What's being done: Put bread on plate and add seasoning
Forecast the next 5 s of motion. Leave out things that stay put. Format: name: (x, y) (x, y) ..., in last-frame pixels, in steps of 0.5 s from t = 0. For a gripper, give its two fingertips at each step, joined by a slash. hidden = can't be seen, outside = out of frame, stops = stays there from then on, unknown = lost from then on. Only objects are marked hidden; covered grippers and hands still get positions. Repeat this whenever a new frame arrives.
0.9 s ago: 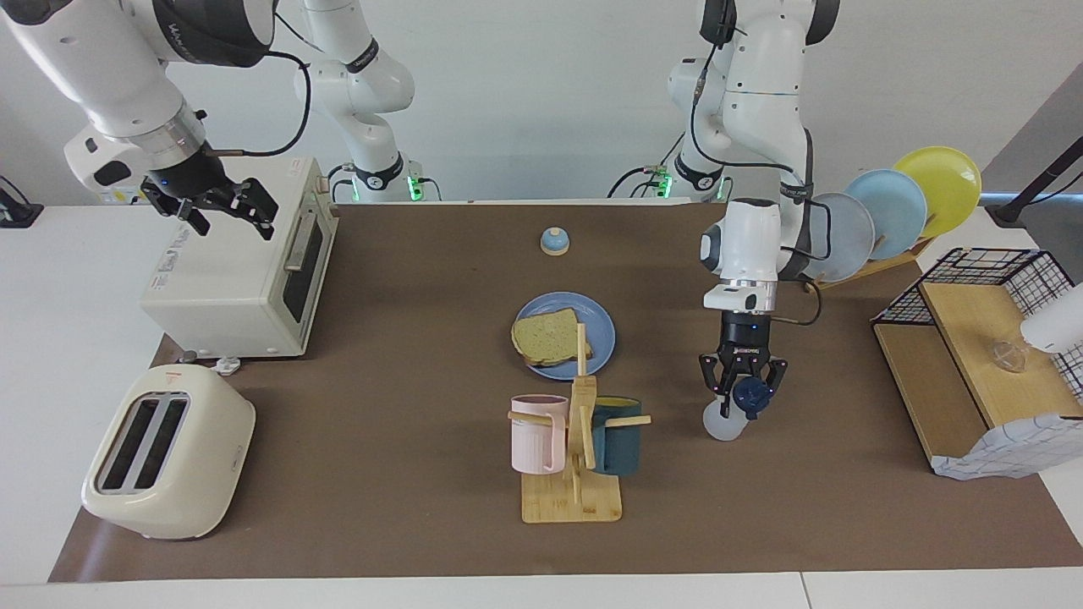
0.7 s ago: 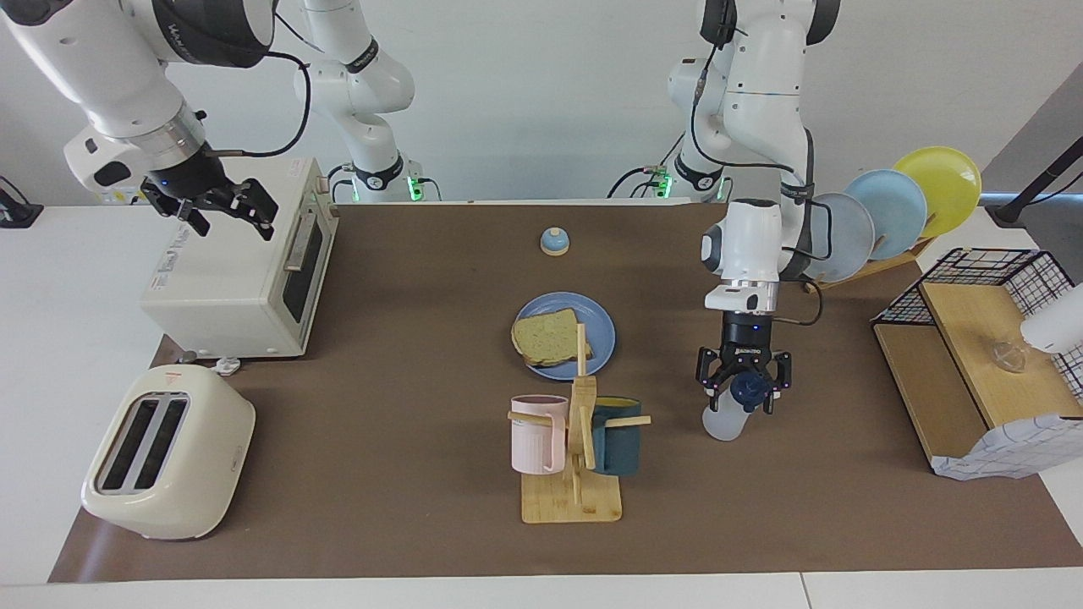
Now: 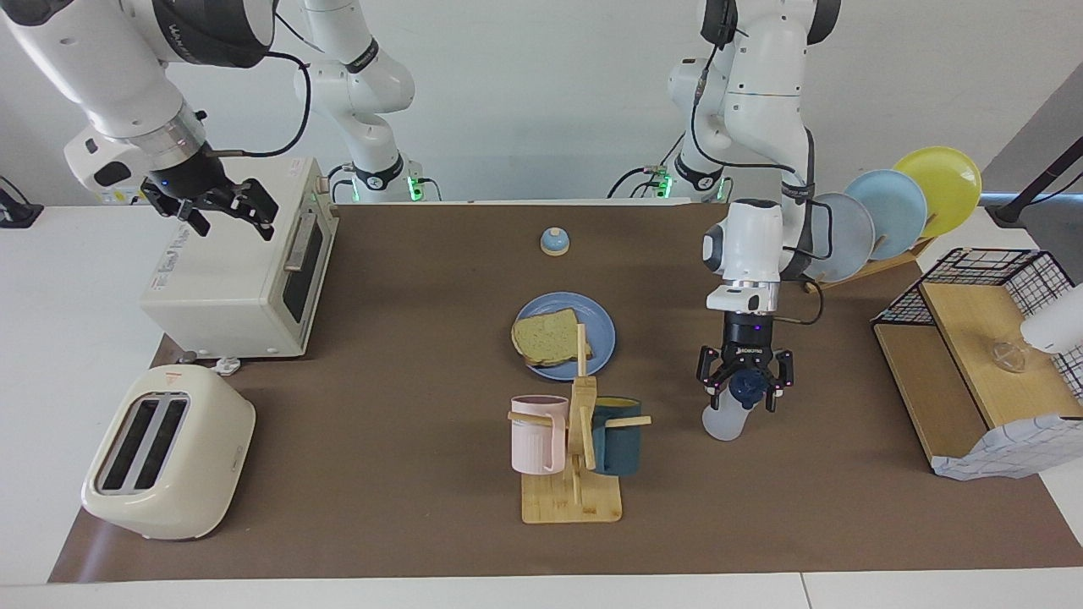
robot's left gripper: (722, 410)/(773, 411) (724, 390)/(774, 391) (728, 346)/(779, 350) (762, 274)/(814, 282) (791, 219)/(850, 228) (810, 190)/(869, 197) (825, 174)/(885, 178) (826, 185)/(886, 188) (816, 216)/(875, 216) (814, 208)/(874, 209) (806, 205)/(866, 207)

